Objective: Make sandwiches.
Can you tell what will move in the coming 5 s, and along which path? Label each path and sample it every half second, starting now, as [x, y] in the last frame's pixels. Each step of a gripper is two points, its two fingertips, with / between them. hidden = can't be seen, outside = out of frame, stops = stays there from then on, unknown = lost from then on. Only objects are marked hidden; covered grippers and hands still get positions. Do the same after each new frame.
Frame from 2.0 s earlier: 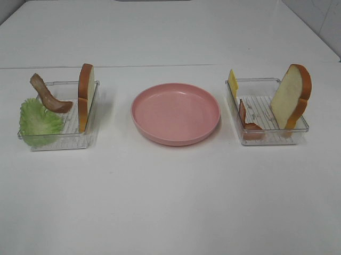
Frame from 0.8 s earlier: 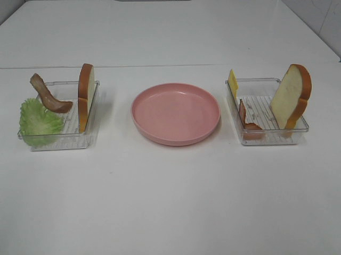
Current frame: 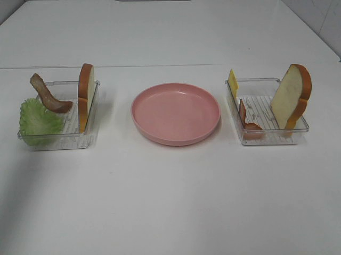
white bread slice: [86, 98] [86, 98] [86, 98] [86, 98] [79, 101] [61, 87] [110, 66] [153, 55] [174, 87] [184, 107] [176, 115]
left gripper: outside [20, 61]/[74, 65] [51, 88]/[100, 95] [55, 91]/[100, 99] [69, 91]/[82, 96] [52, 78]/[63, 82] [96, 57]/[109, 60] [135, 48]/[150, 49] [157, 82]/[170, 82] [167, 103]/[180, 103] [142, 112]/[183, 106]

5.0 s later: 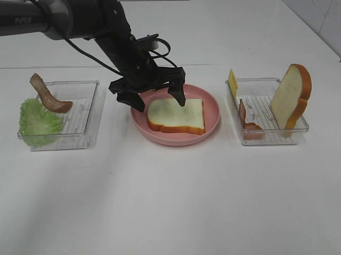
green lettuce leaf: [40, 122] [40, 122] [40, 122] [40, 122] [40, 122] [40, 122] [40, 121] [40, 120] [45, 102] [100, 73] [161, 72]
left gripper: [142, 112]/[183, 106] [102, 82]/[148, 88] [17, 72]/[57, 78] [0, 98]/[38, 101] [2, 116]/[49, 117] [14, 119]/[41, 120] [20, 118]/[34, 118] [23, 116]/[30, 117] [31, 95]/[35, 96] [89, 68]/[93, 68] [152, 67]/[156, 67]

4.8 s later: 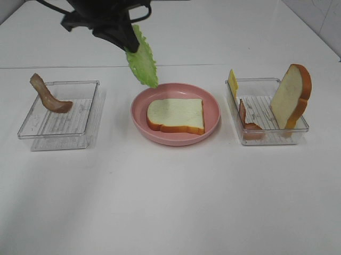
green lettuce leaf: [141, 56] [191, 96] [194, 106] [183, 109] [179, 110] stops
left gripper: [131, 52]/[135, 52] [184, 90]/[188, 89] [185, 101]/[189, 101] [168, 107]/[172, 107] [142, 80]/[168, 87] [94, 59]/[137, 68] [16, 46]/[62, 50] [6, 62]/[51, 65] [12, 86]/[56, 87] [20, 90]/[53, 92] [28, 90]/[47, 90]

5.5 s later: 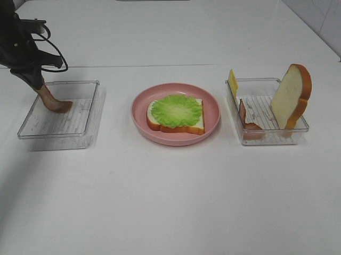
brown bacon strip: [48, 97] [41, 63] [109, 38] [171, 54] [213, 79] [198, 101] [182, 108] [171, 112] stops
left gripper: [37, 89]/[40, 89] [32, 53]/[36, 52] [101, 25]/[104, 24] [165, 43]/[169, 42] [210, 71]/[213, 70] [191, 93]/[194, 93] [167, 101]/[171, 100] [139, 96]/[174, 103] [90, 60]/[133, 73] [16, 34]/[44, 43] outside

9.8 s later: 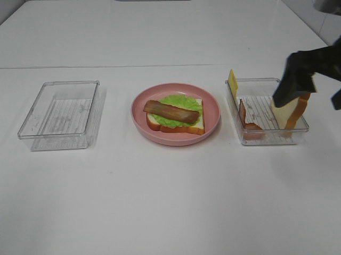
reddish bacon strip: [248, 123] [248, 123] [248, 123] [248, 123] [248, 123] [248, 123] [247, 119] [238, 104] [203, 73] [149, 75] [140, 101]
right gripper: [277, 106]/[336, 109] [228, 100]/[277, 100] [218, 118]/[263, 116] [230, 121]/[255, 120] [236, 122]/[250, 121] [238, 121]/[246, 120] [240, 115]/[244, 115] [236, 96]/[240, 96] [205, 60]/[208, 61] [149, 62]/[152, 64] [140, 89]/[143, 91]

